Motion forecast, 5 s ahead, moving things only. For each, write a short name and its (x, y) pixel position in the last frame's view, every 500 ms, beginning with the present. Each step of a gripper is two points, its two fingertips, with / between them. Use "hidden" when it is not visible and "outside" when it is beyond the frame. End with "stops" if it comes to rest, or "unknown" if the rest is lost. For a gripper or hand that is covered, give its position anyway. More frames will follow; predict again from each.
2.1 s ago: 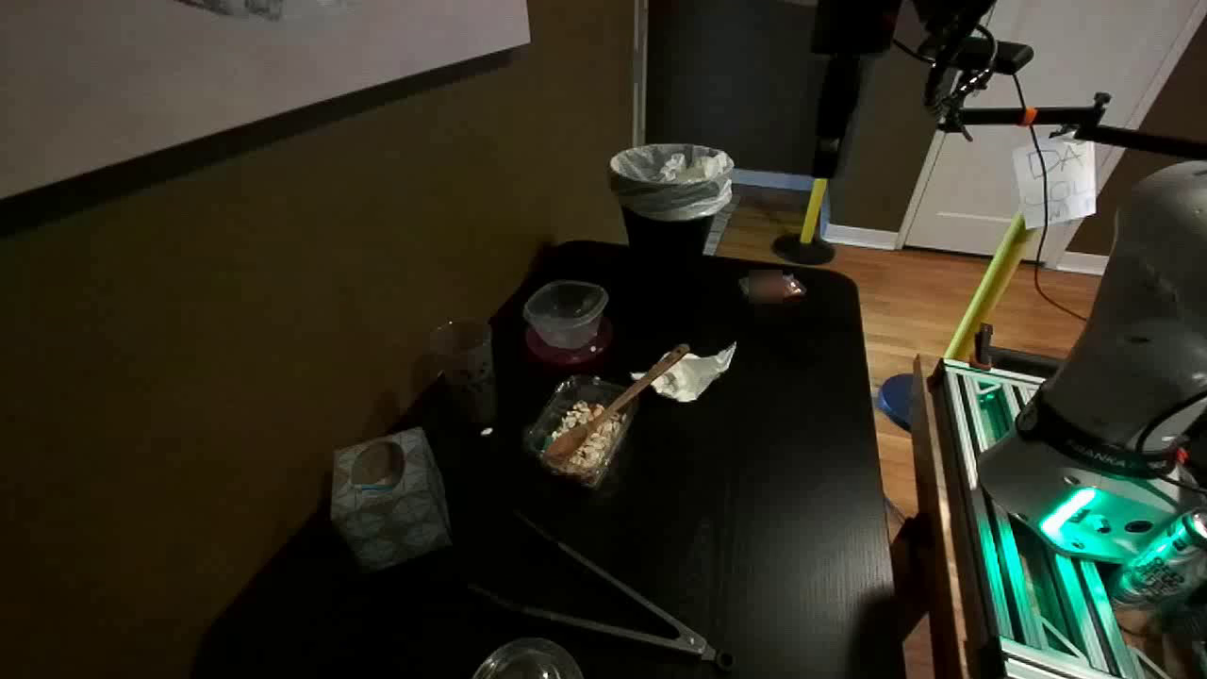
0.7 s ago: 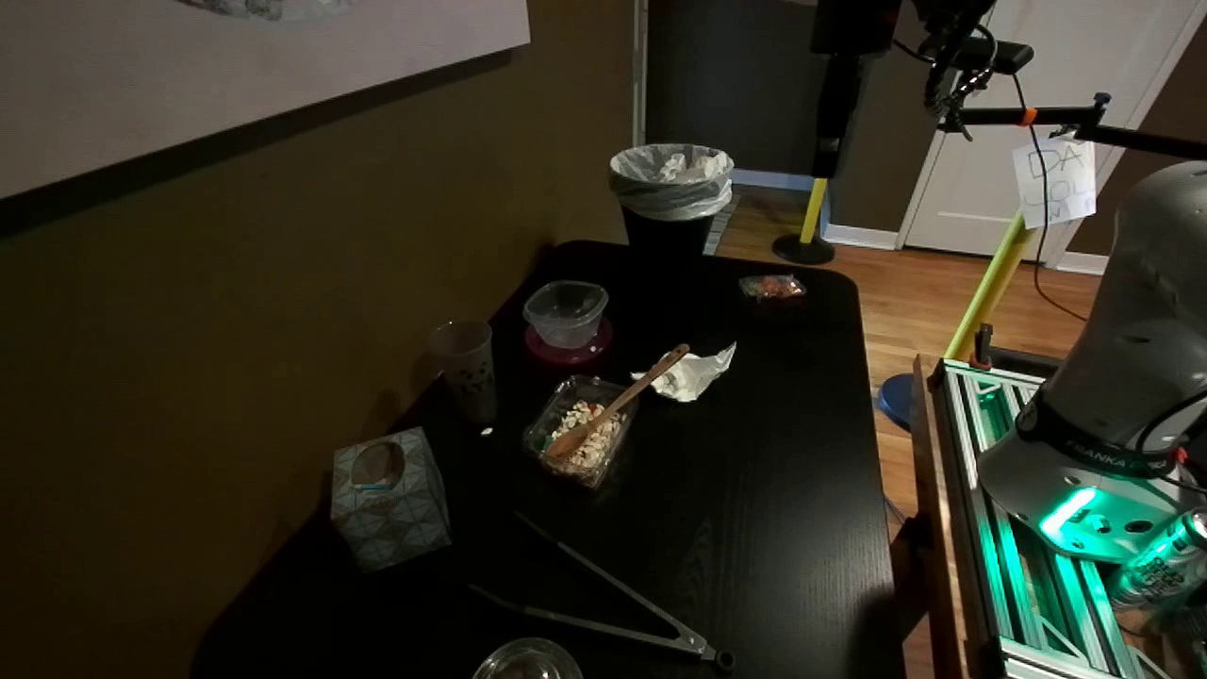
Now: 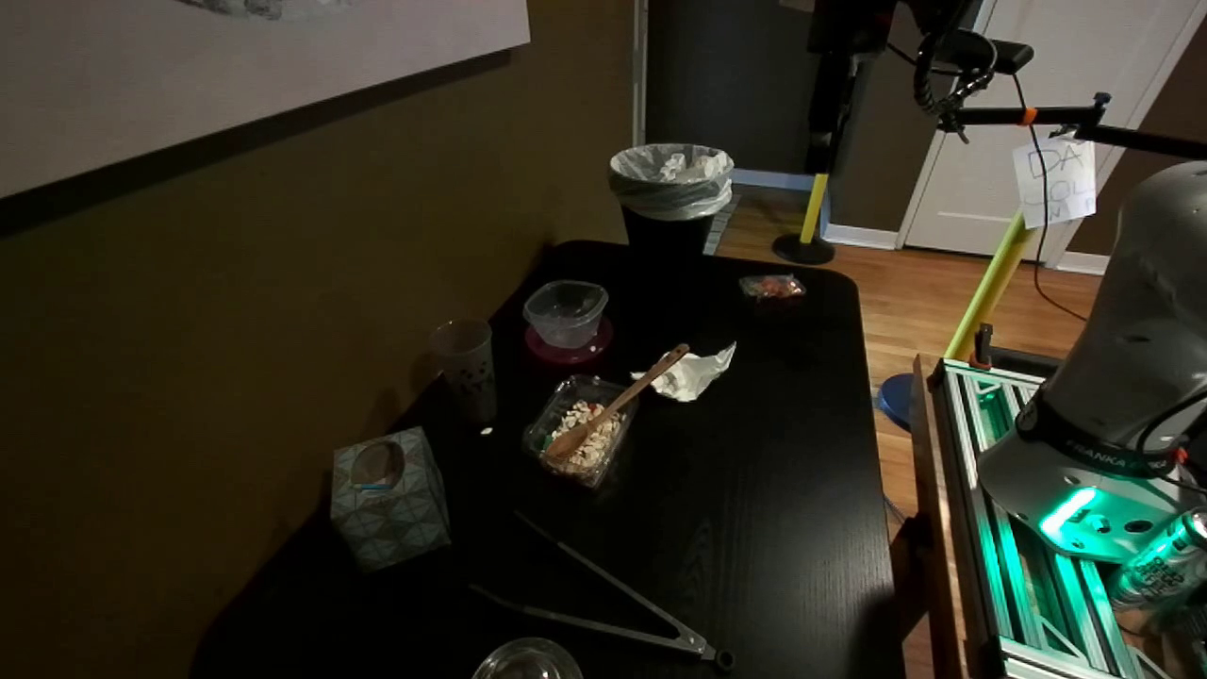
gripper: (823, 174)/(816, 175) (811, 201)/(795, 196) (809, 232)/(788, 232) (808, 234)/(786, 234) (775, 267)/(750, 253) (742, 291)/(716, 268) (742, 305)/(716, 282) (725, 305)/(699, 272) (724, 327)/(704, 295) (722, 329)/(703, 298) (702, 323)/(691, 292)

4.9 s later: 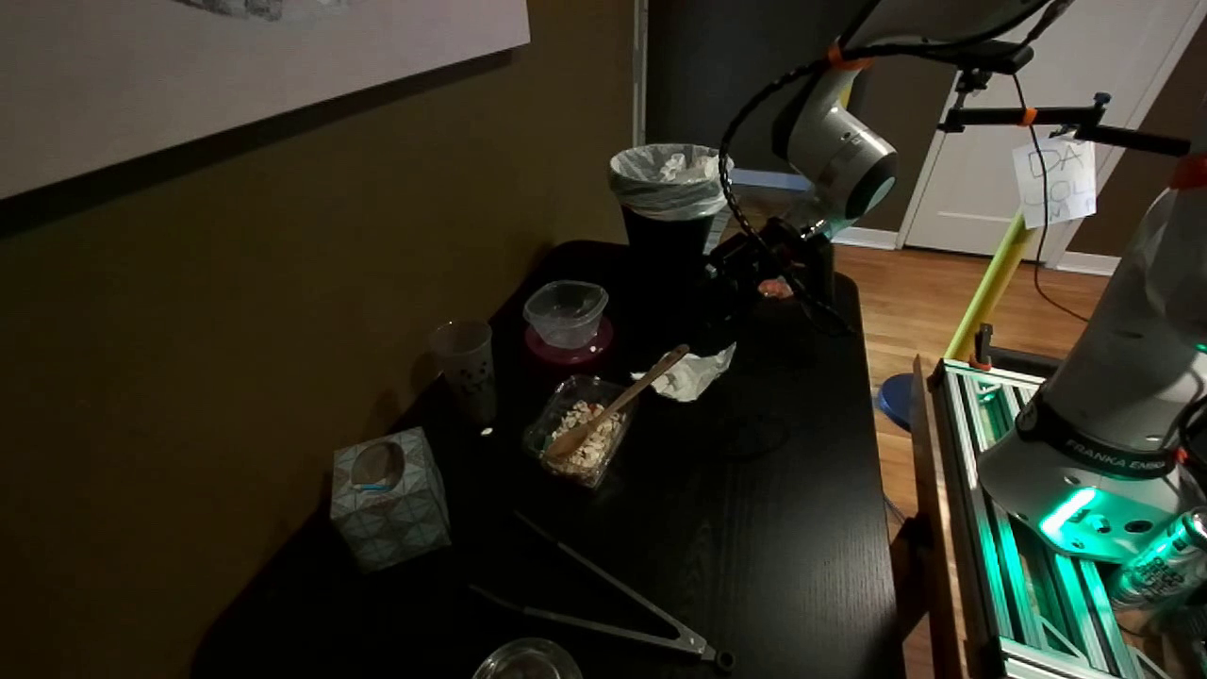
gripper: (708, 325)/(696, 293) (690, 327)/(676, 297) (689, 346)/(671, 320) (689, 368)/(669, 343) (682, 376)/(662, 347) (678, 375)/(658, 345) (674, 374)/(655, 343) (671, 369)/(652, 340) (675, 372)/(656, 343) (673, 369)/(654, 340) (665, 366)/(651, 345)

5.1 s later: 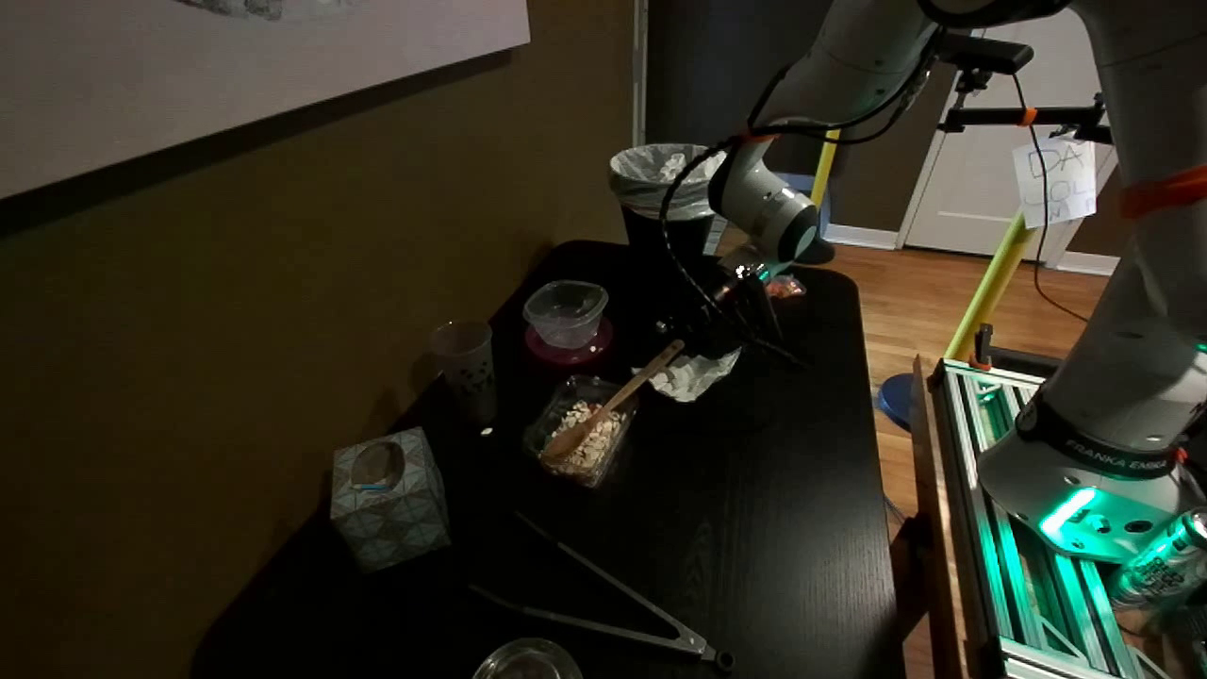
wooden spoon: (607, 405) (609, 402) (619, 384) (633, 356) (643, 342) (646, 341) (648, 346) (640, 339) (646, 346) (656, 356) (666, 366)
gripper: (665, 365)/(652, 346) (659, 358)/(656, 354) (671, 335)/(669, 331) (689, 301)/(688, 298) (699, 293)/(698, 292) (703, 295)/(703, 293) (701, 295)/(700, 295) (682, 286)/(682, 288) (689, 297)/(688, 300) (707, 335)/(706, 339) (727, 352)/(726, 356)

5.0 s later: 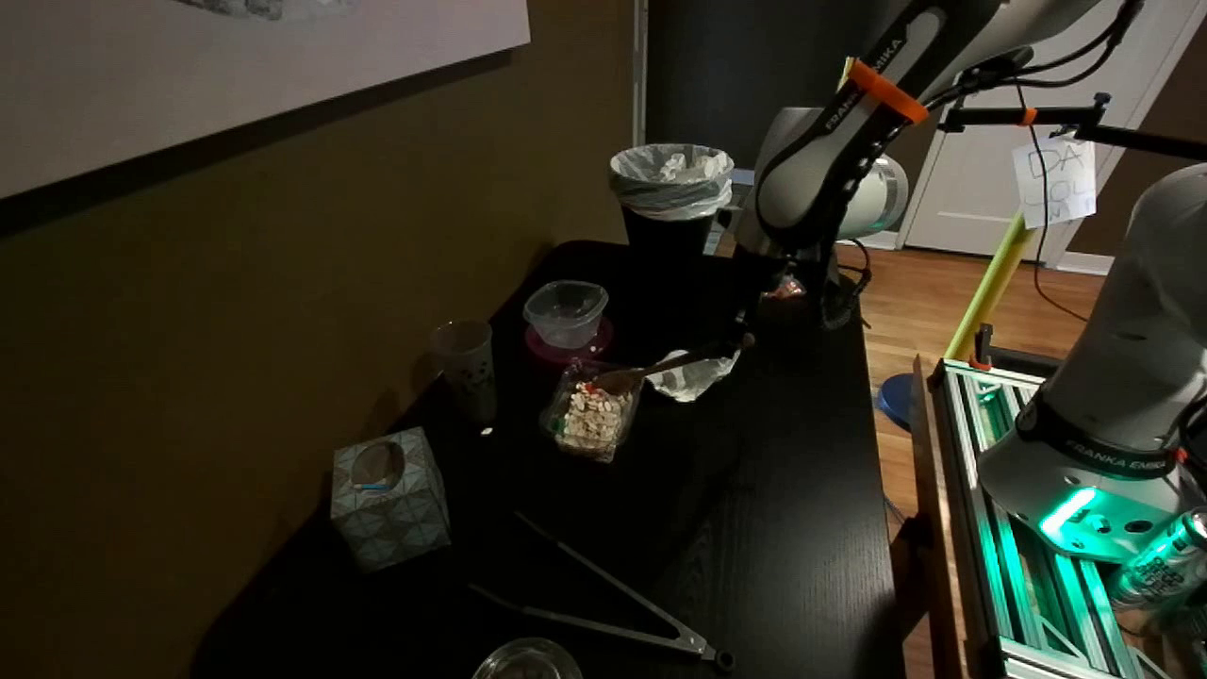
wooden spoon: (666, 366) (685, 359) (682, 357) (685, 356) (708, 350) (733, 341) (747, 335) (747, 292) (739, 249) (732, 255) (725, 277)
clear plastic container of food: (594, 411) (601, 409) (602, 409) (602, 409) (620, 404) (643, 399) stops
gripper: (727, 352)/(726, 356) (749, 342)/(749, 346) (744, 339)/(744, 342) (749, 336)/(750, 340) (759, 331)/(760, 335) (801, 305)/(802, 310) (801, 306)/(803, 311) (820, 239)/(824, 244) (798, 167)/(802, 171) (778, 184)/(782, 188) (771, 201)/(775, 203)

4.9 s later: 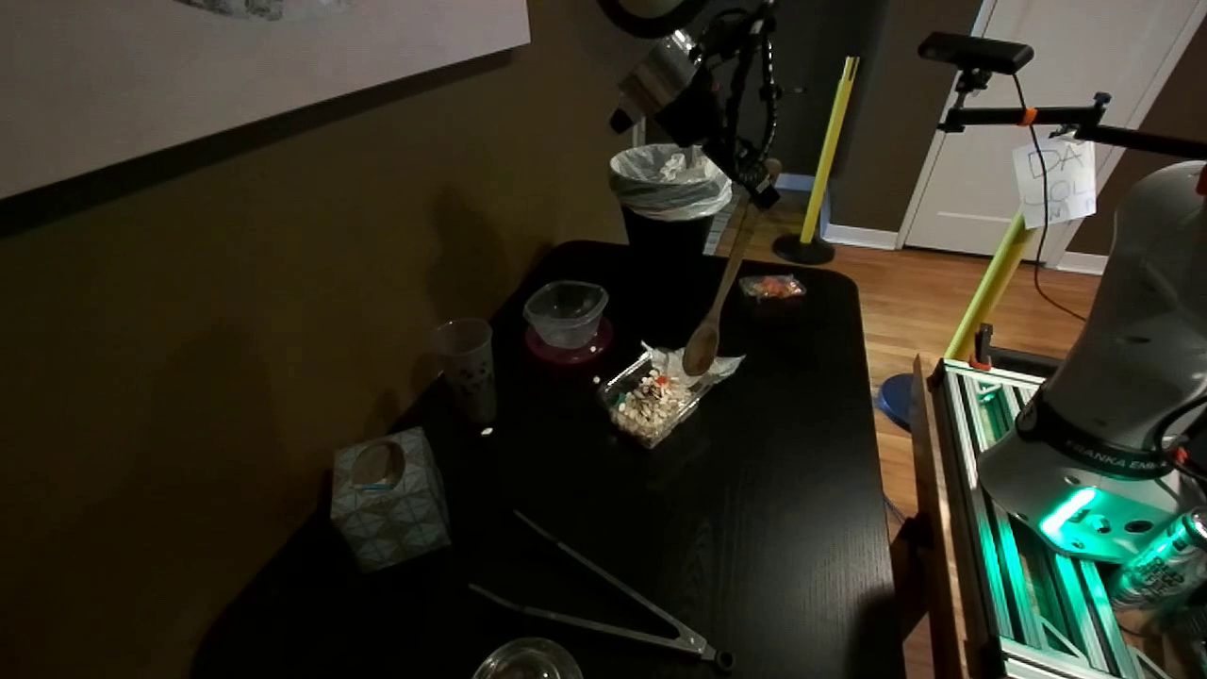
wooden spoon: (728, 275) (717, 282) (705, 290) (695, 300) (689, 312) (686, 318) (683, 323) (681, 329) (679, 336) (673, 340) (668, 344)
gripper: (768, 198)/(773, 200) (769, 210)/(771, 210) (755, 212)/(755, 213) (727, 234)/(725, 236) (716, 252)/(712, 255) (709, 260)/(705, 263) (712, 256)/(707, 259) (715, 270)/(711, 272) (706, 269)/(701, 270) (703, 272)/(698, 273) (698, 275)/(693, 276)

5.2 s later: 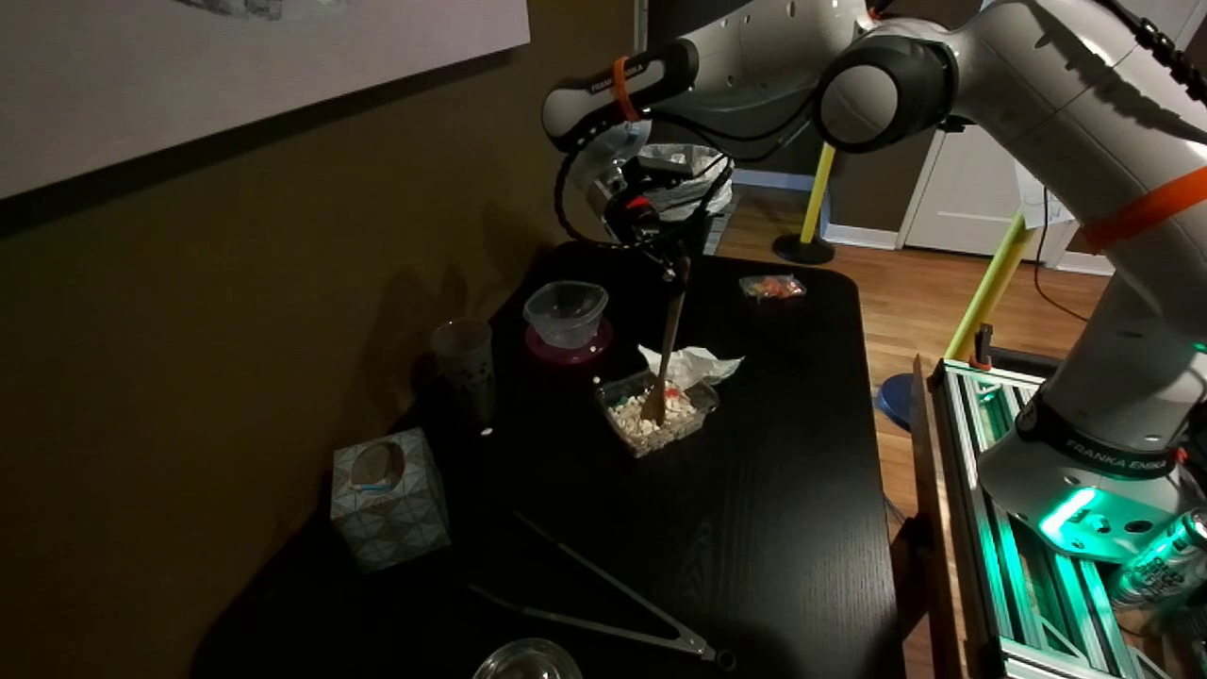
wooden spoon: (666, 345) (651, 366) (636, 386) (622, 402) (610, 407) (601, 410) (591, 415) (585, 419) (585, 420) (590, 414) (594, 405)
clear plastic container of food: (656, 409) (639, 427) (621, 445) (604, 459) (589, 467) (580, 471) (570, 476) (561, 481) stops
gripper: (692, 289)/(688, 290) (689, 313)/(685, 312) (679, 333)/(675, 331) (665, 348)/(661, 345) (649, 351)/(645, 349) (644, 354)/(640, 352) (632, 362)/(628, 360) (629, 371)/(626, 369) (633, 369)/(629, 366) (641, 365)/(638, 361) (648, 355)/(646, 351)

